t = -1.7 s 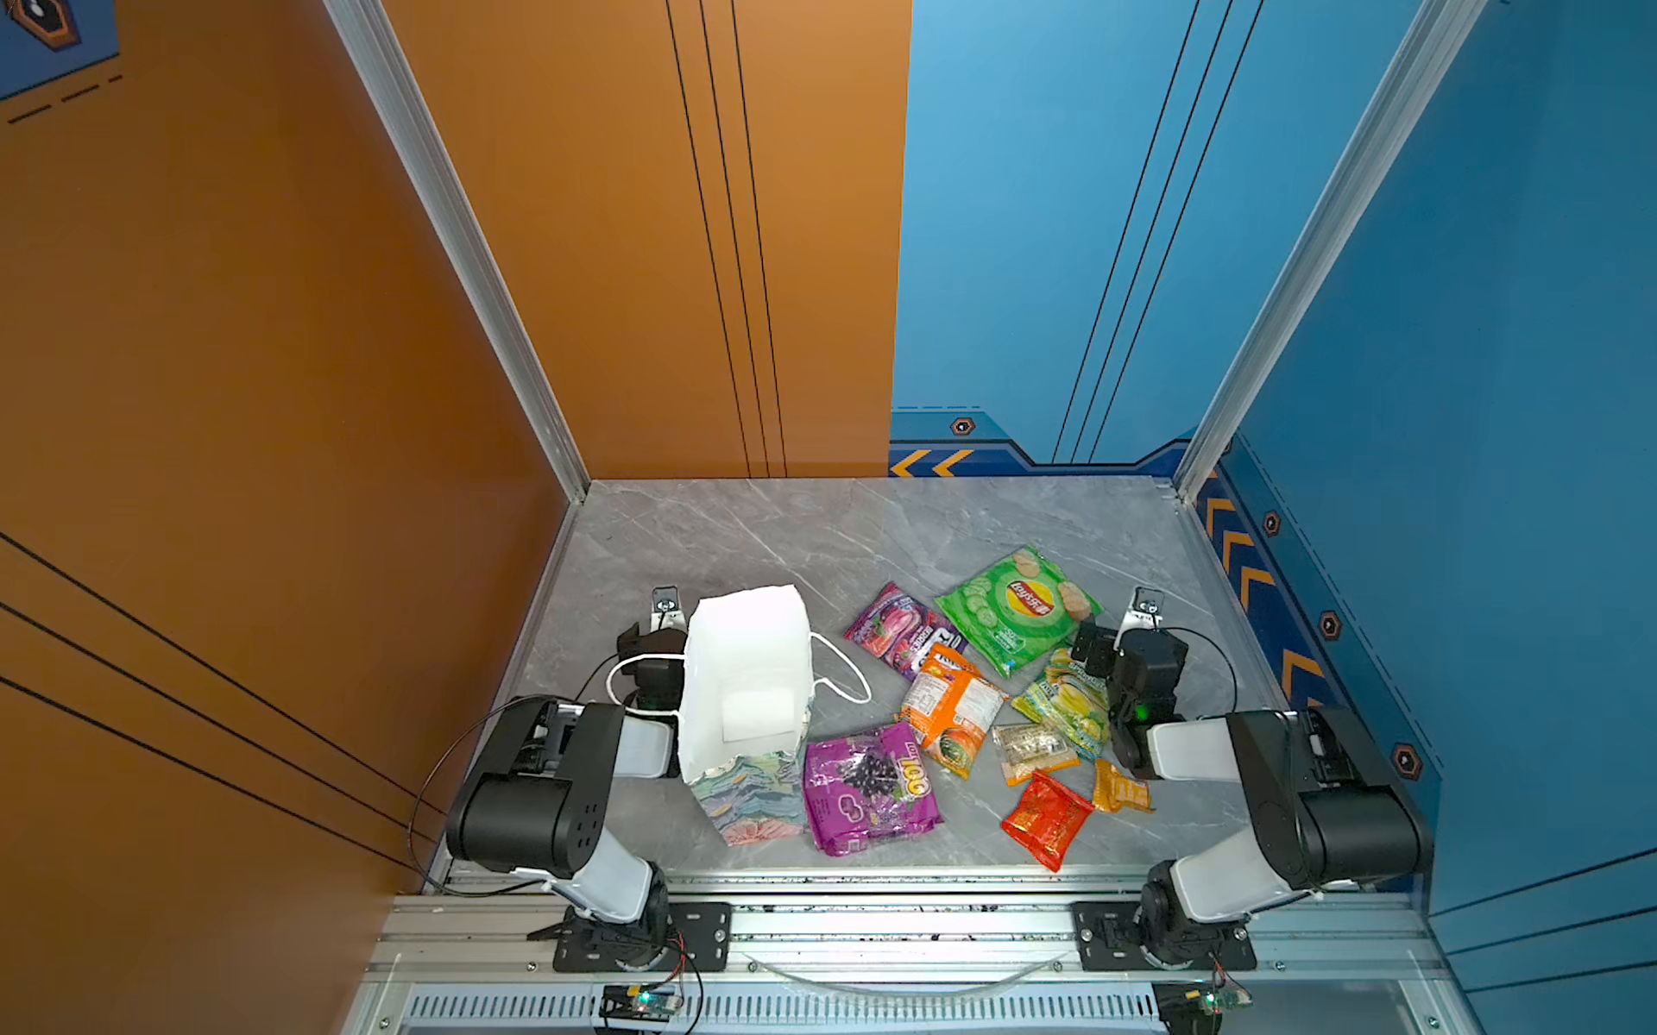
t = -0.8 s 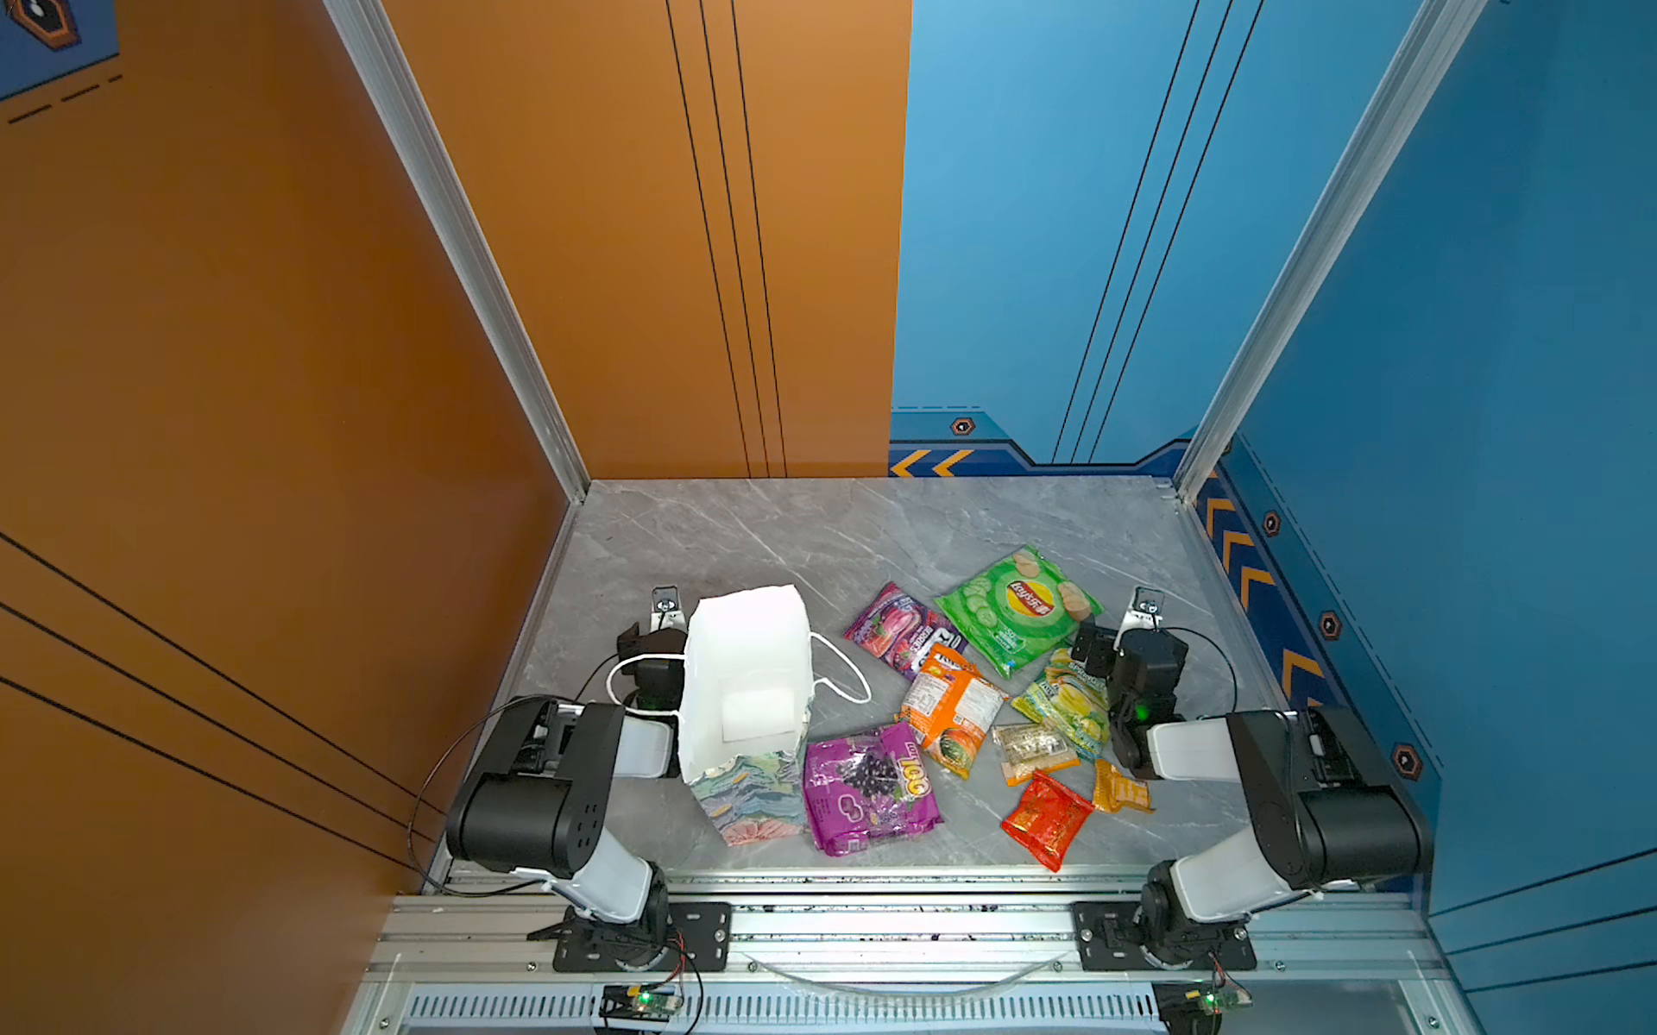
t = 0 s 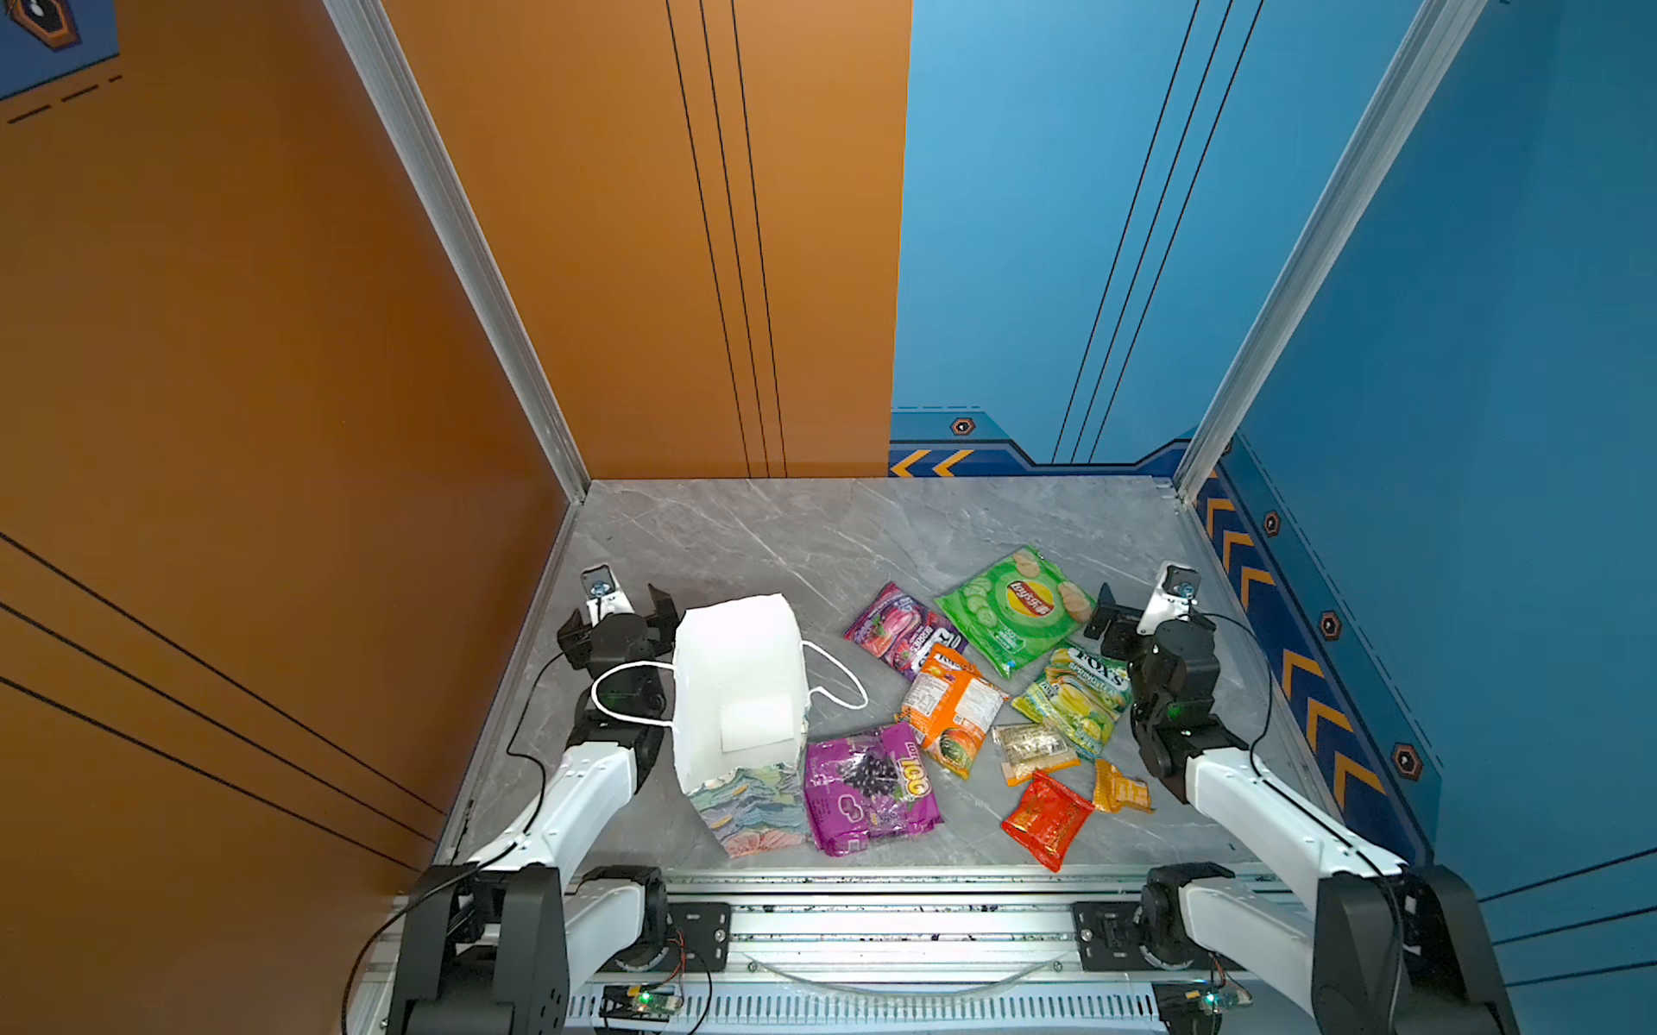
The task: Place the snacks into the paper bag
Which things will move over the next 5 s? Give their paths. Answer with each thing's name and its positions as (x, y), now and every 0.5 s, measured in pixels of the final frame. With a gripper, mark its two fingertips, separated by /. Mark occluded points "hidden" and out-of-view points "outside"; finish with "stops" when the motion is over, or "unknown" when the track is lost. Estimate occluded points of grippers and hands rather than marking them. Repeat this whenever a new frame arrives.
patterned paper bag with white interior: (743, 727) (743, 727) (743, 727) (743, 727) (743, 727) (743, 727) (743, 727) (740, 702) (751, 634) (774, 592) (781, 583)
robot's left gripper: (581, 614)/(649, 590) (531, 632)/(577, 575) (539, 642)/(598, 586) (570, 672)/(658, 639) (649, 676)/(722, 658) (660, 693)/(719, 683) (679, 714)/(699, 711) (680, 697)/(682, 697) (686, 609)/(688, 608) (738, 558)/(740, 558) (719, 526)/(752, 520)
robot's right gripper: (1105, 587)/(1175, 603) (1197, 558)/(1247, 606) (1125, 582)/(1183, 621) (1098, 583)/(1163, 615) (1112, 589)/(1179, 624) (1122, 592)/(1189, 629) (1116, 594)/(1180, 631) (1113, 599)/(1177, 636) (1094, 598)/(1157, 633) (1059, 604)/(1122, 633) (1056, 603)/(1119, 631)

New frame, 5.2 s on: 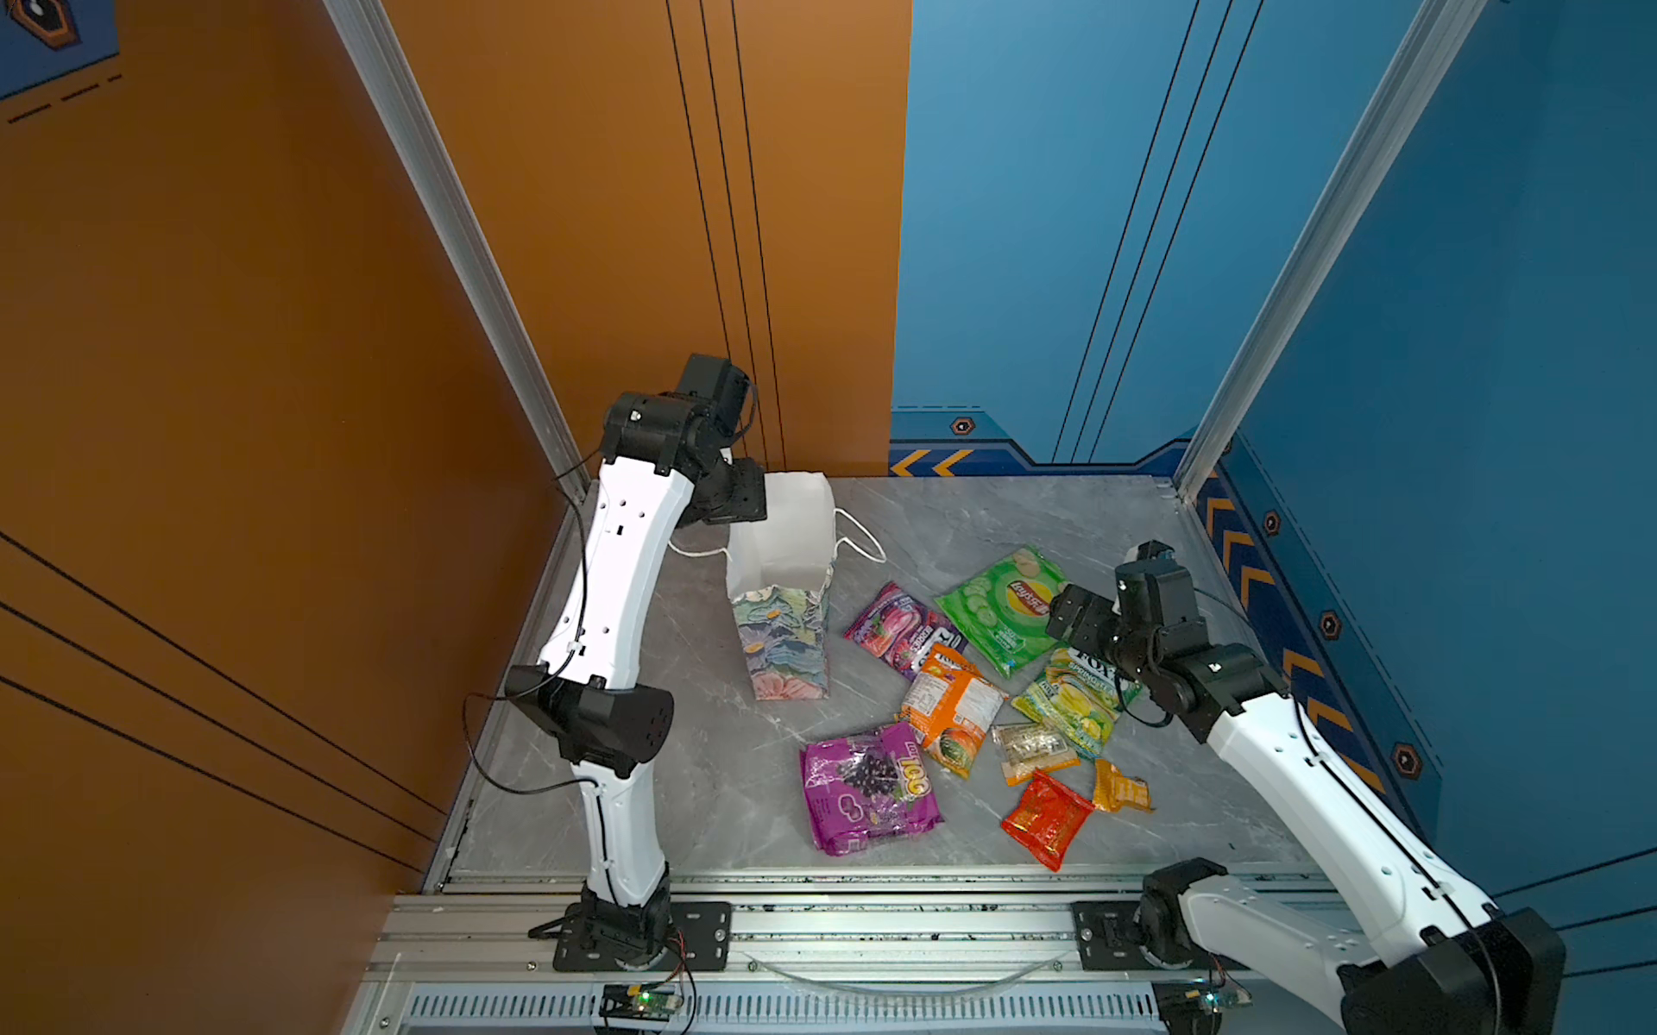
patterned paper bag with white interior: (782, 582) (779, 580) (777, 577) (774, 574) (729, 560) (706, 553) stops
robot's left gripper: (699, 517)/(754, 511) (675, 584)/(740, 577) (711, 574)/(744, 566) (721, 564)/(723, 563) (669, 563)/(671, 563) (655, 561)/(657, 560) stops
robot's right gripper: (1053, 604)/(1117, 632) (1053, 609)/(1118, 636) (1052, 612)/(1117, 639) (1037, 606)/(1103, 630) (983, 632)/(1048, 644) (1056, 598)/(1113, 620) (1055, 607)/(1103, 630) (1058, 610)/(1076, 618) (1066, 618)/(1067, 619) (1045, 636)/(1046, 637) (1076, 675)/(1077, 676)

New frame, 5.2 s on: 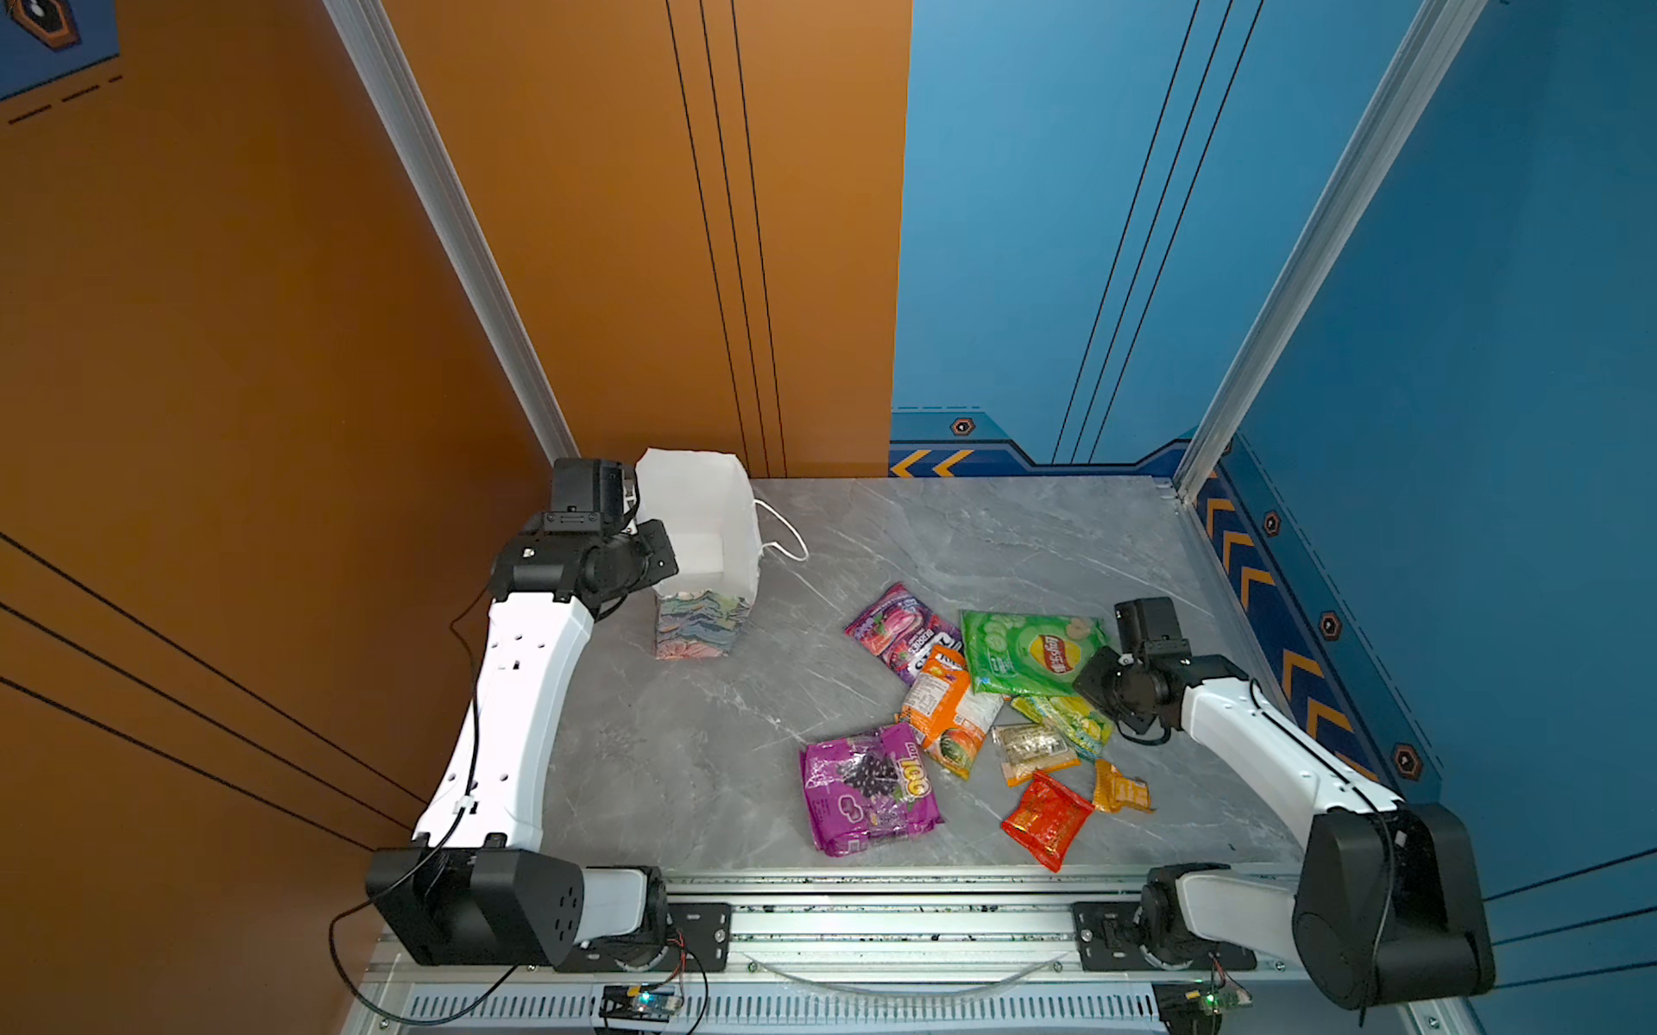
patterned paper bag with white interior: (699, 554) (699, 554) (699, 554) (697, 555) (730, 549) (789, 549) (806, 565) (814, 573) (819, 575) (823, 577) (805, 576)
green Lay's chip bag: (1033, 652) (1038, 652) (1038, 649) (1035, 635) (1042, 606) (1026, 546) (963, 487) (889, 440) (860, 448) (847, 477) (823, 535)
robot's left gripper: (651, 559)/(652, 558) (650, 559)/(652, 559) (650, 559)/(652, 559) (662, 561)/(663, 561) (708, 554)/(709, 554) (757, 542)/(758, 542) (767, 556)/(768, 556) (772, 559)/(774, 559) (787, 563)/(788, 563) (784, 563)/(786, 562) (764, 561)/(766, 560)
robot's right gripper: (1090, 691)/(1092, 693) (1114, 680)/(1140, 716) (1104, 659)/(1121, 693) (1101, 660)/(1106, 672) (1088, 580)/(1089, 581) (1056, 493)/(1057, 494) (981, 402)/(982, 402) (899, 338)/(900, 339) (834, 383)/(836, 383) (830, 427)/(831, 427) (815, 501)/(817, 500)

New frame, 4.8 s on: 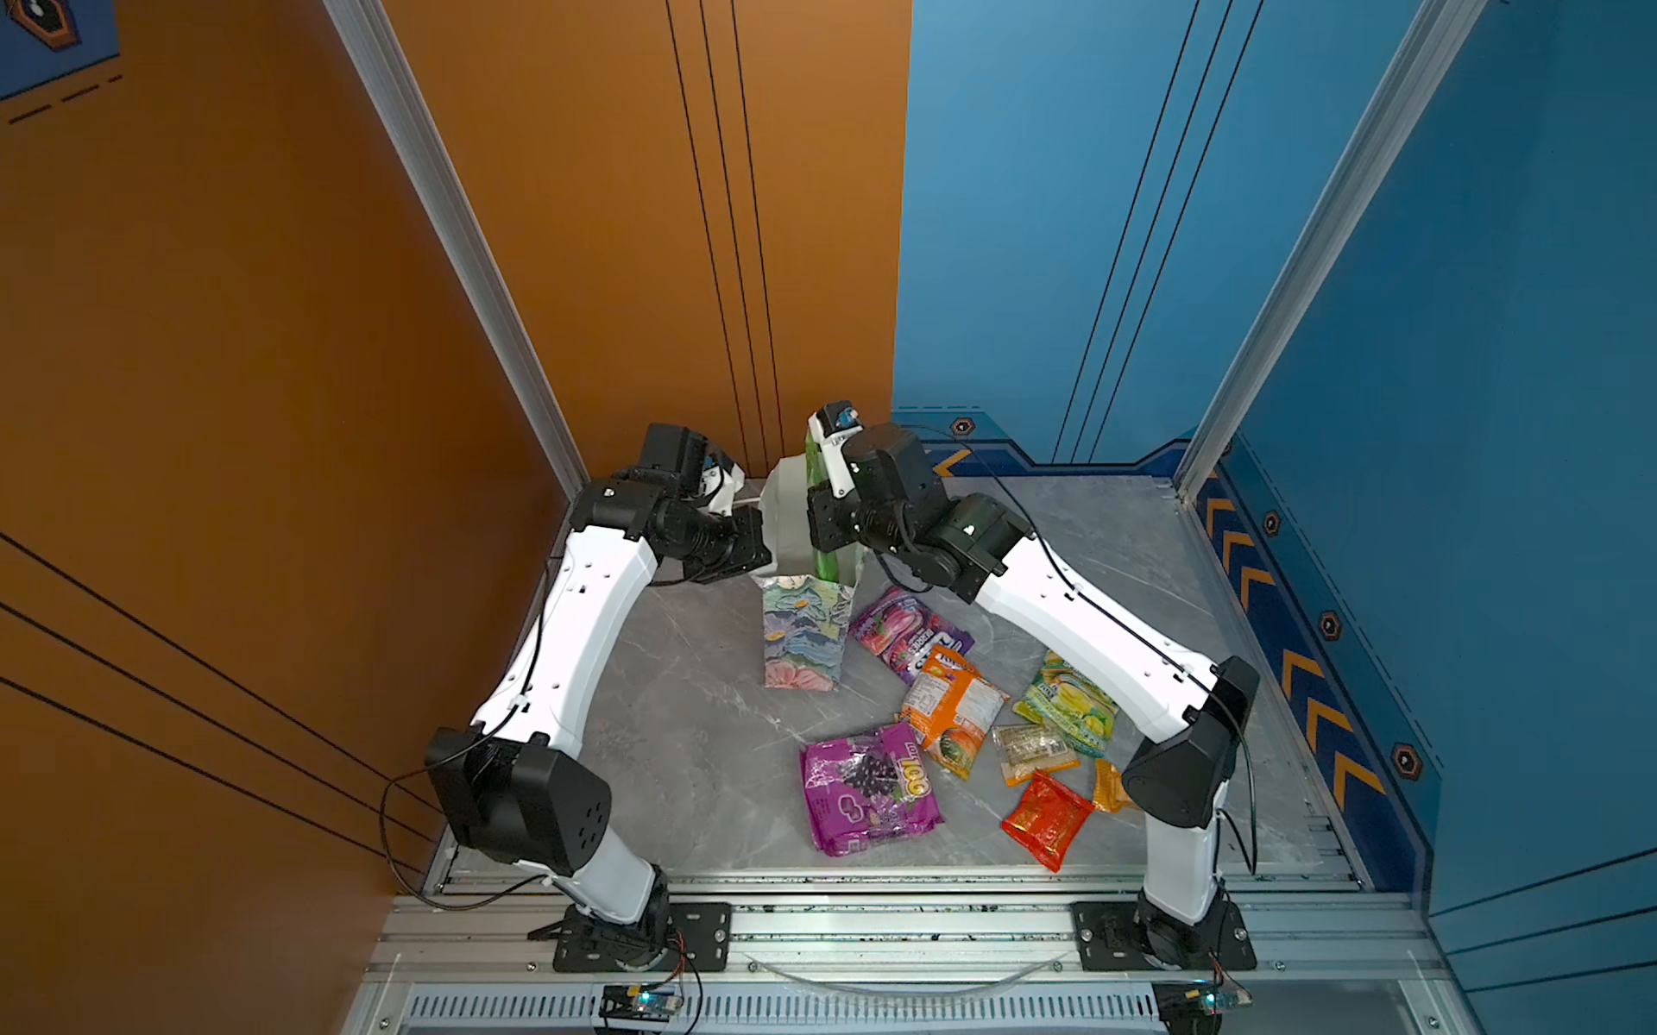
patterned paper bag with white interior: (808, 574) (803, 577) (798, 579) (796, 582) (795, 581) (795, 578) (788, 578) (774, 580) stops
green Lay's chip bag: (823, 525) (823, 547) (823, 568) (820, 576) (817, 577) (817, 576) (811, 573) (800, 572) (794, 563) stops
robot's left gripper: (768, 559)/(770, 559) (762, 562)/(764, 561) (758, 564)/(760, 563) (759, 565)/(761, 564) (759, 564)/(760, 563) (756, 563)/(758, 562) (749, 564)/(750, 564) (730, 567)/(732, 567) stops
robot's right gripper: (813, 492)/(814, 491) (830, 508)/(831, 507) (831, 521)/(833, 521) (826, 528)/(828, 528) (821, 543)/(834, 541) (816, 533)/(843, 529) (910, 571)/(955, 561) (895, 714)/(938, 698) (875, 770)/(920, 756) (880, 772)/(931, 764) (878, 767)/(884, 767)

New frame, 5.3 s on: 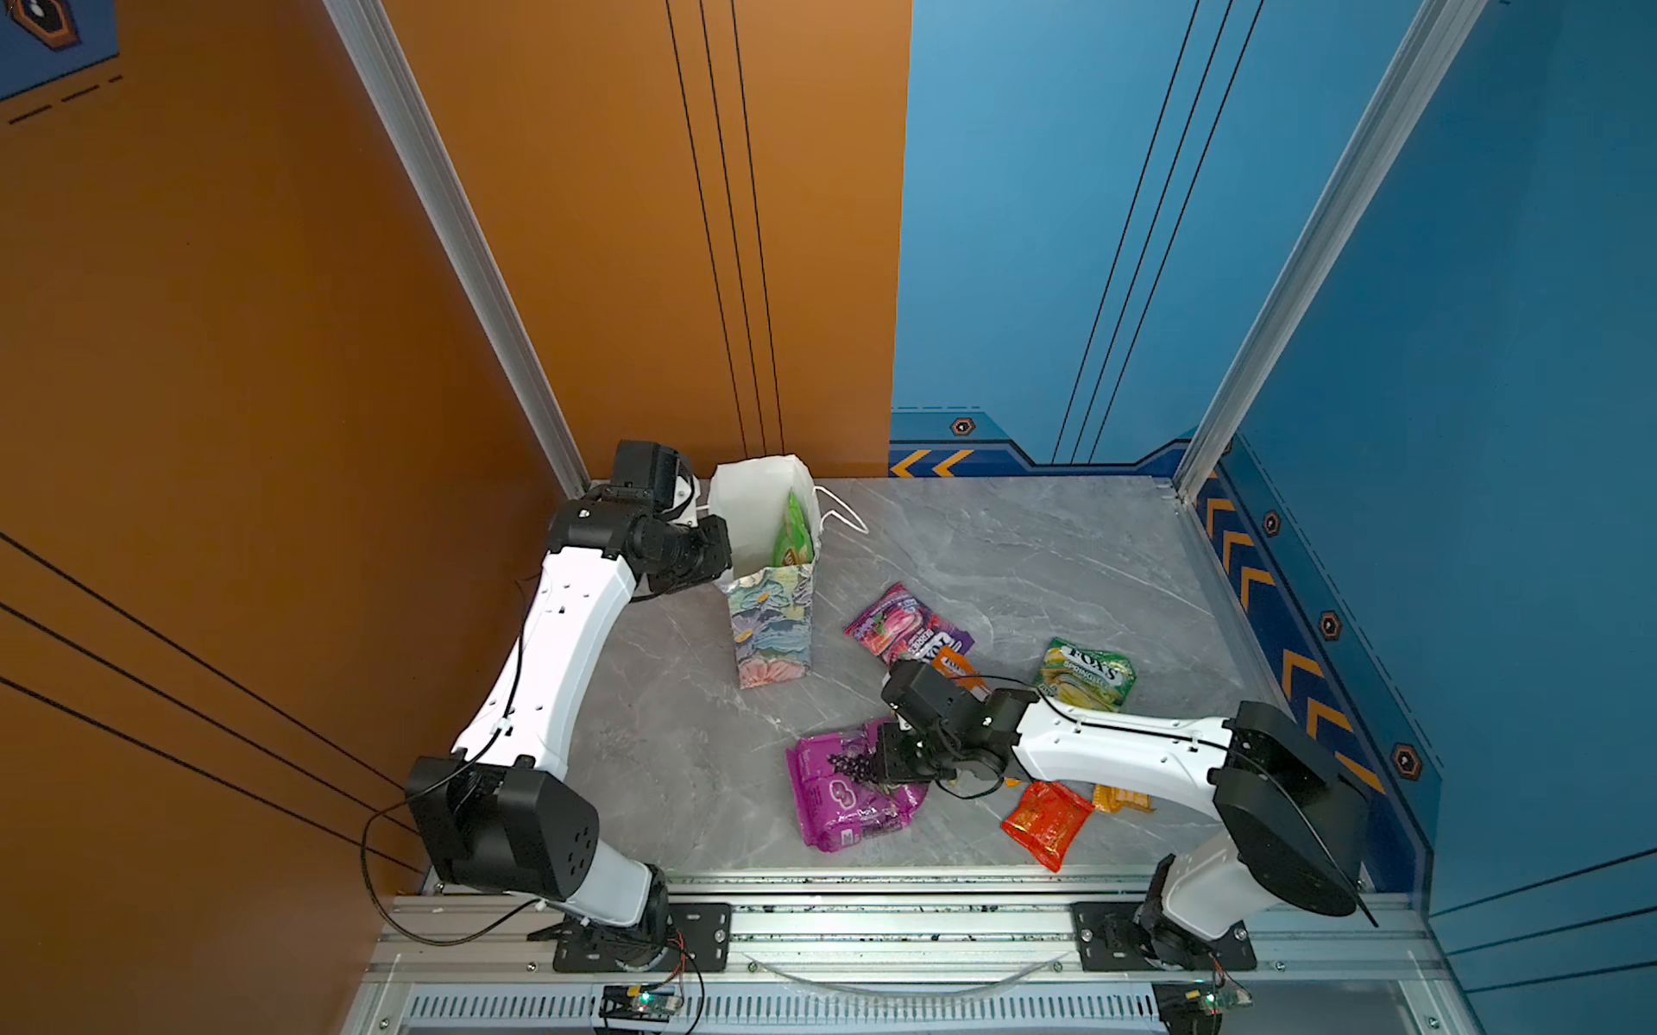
patterned paper bag with white interior: (769, 569) (769, 569) (762, 569) (753, 567) (744, 567) (748, 568) (759, 573) (771, 575) (788, 578) (804, 580) (808, 581)
large purple grape snack bag: (857, 784) (900, 756) (955, 669) (963, 574) (895, 507) (825, 500) (793, 530) (789, 542) (794, 552) (800, 564) hidden
robot's left gripper: (724, 563)/(725, 563) (724, 564)/(725, 563) (720, 566)/(722, 565) (712, 561)/(714, 561) (708, 561)/(710, 561) (716, 562)/(718, 562) (729, 564)/(730, 564) (741, 566)/(742, 566) (757, 564)/(759, 563) (778, 567)/(779, 567) (780, 568)/(782, 568)
robot's right gripper: (876, 765)/(880, 765) (917, 735)/(921, 735) (982, 645)/(986, 645) (993, 564)/(998, 564) (922, 486)/(927, 486) (849, 480)/(854, 480) (815, 508)/(820, 508) (809, 515)/(814, 515) (812, 524)/(817, 524) (815, 534)/(820, 534) (807, 556)/(812, 557)

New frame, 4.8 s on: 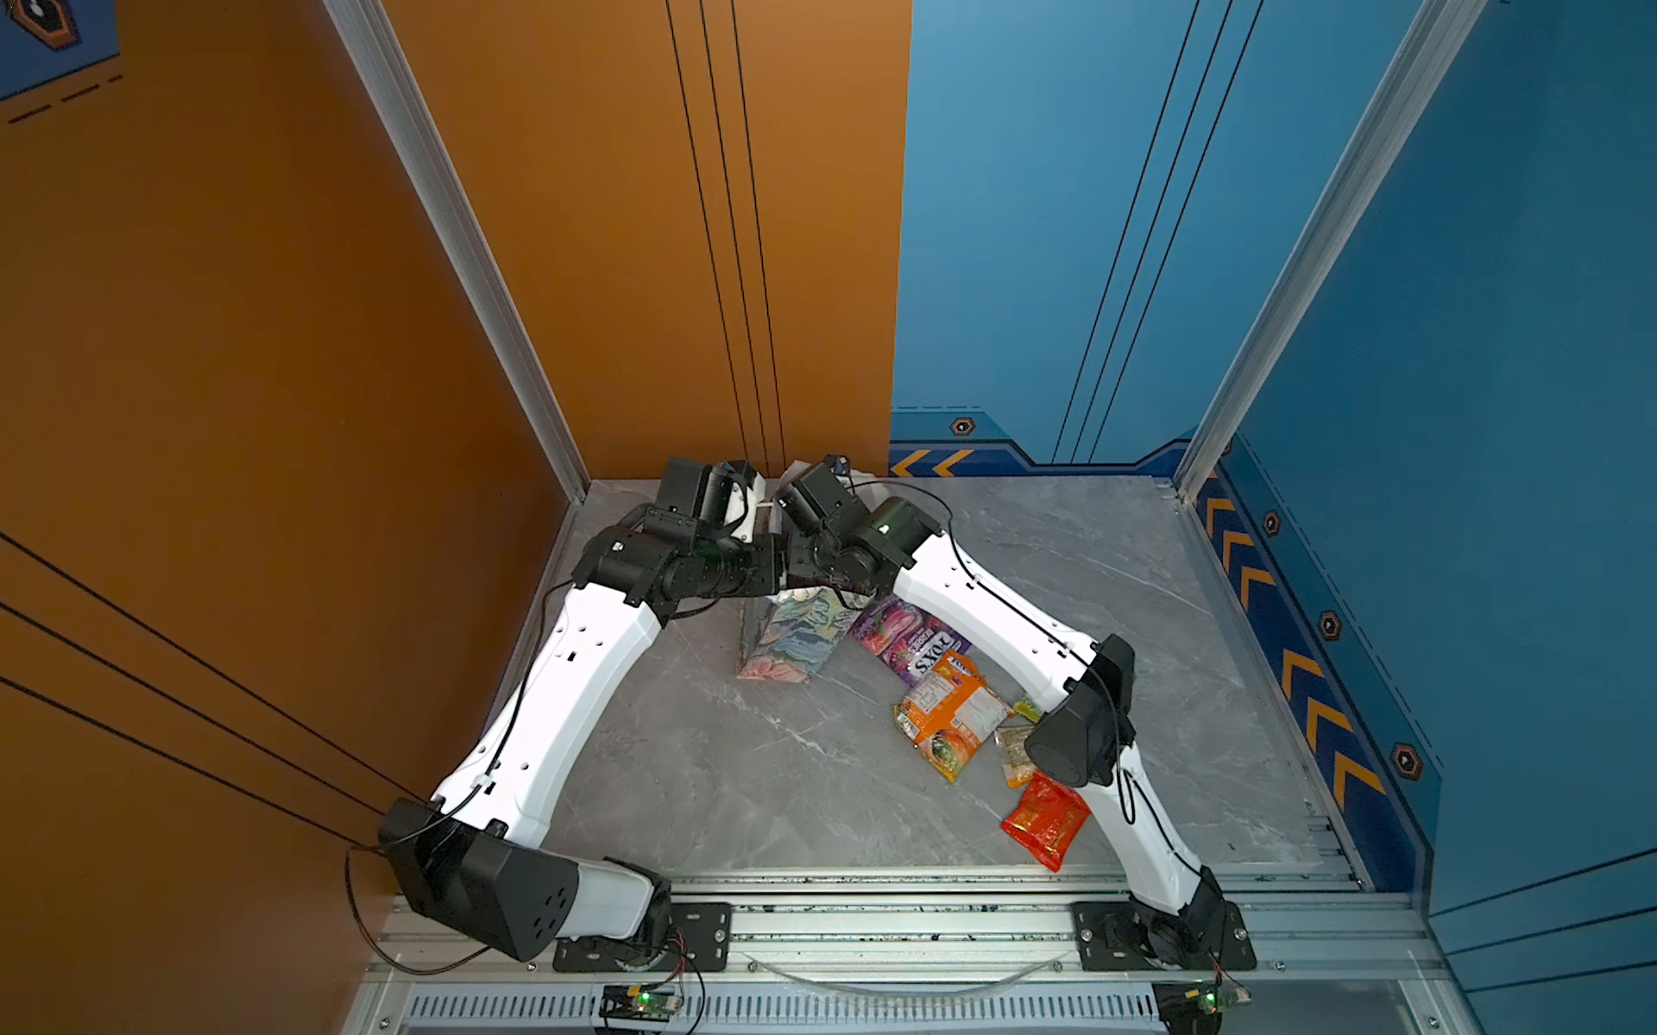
orange and white snack bag: (950, 714) (950, 714) (950, 714) (950, 714) (950, 714) (950, 714) (950, 714) (918, 754) (900, 765) (884, 774) (878, 772)
robot's left gripper: (780, 568)/(782, 568) (780, 568)/(782, 568) (781, 582)/(783, 582) (780, 582)/(782, 581) (773, 579)/(774, 579) (753, 574)/(755, 574) stops
robot's right gripper: (812, 547)/(817, 548) (807, 557)/(811, 558) (792, 542)/(820, 548) (800, 513)/(833, 518) (920, 536)/(957, 542) (1017, 625)/(1053, 644) (958, 665)/(995, 682) (913, 728)/(953, 737) (912, 745)/(952, 746) (901, 759)/(941, 757) (892, 760)/(911, 760)

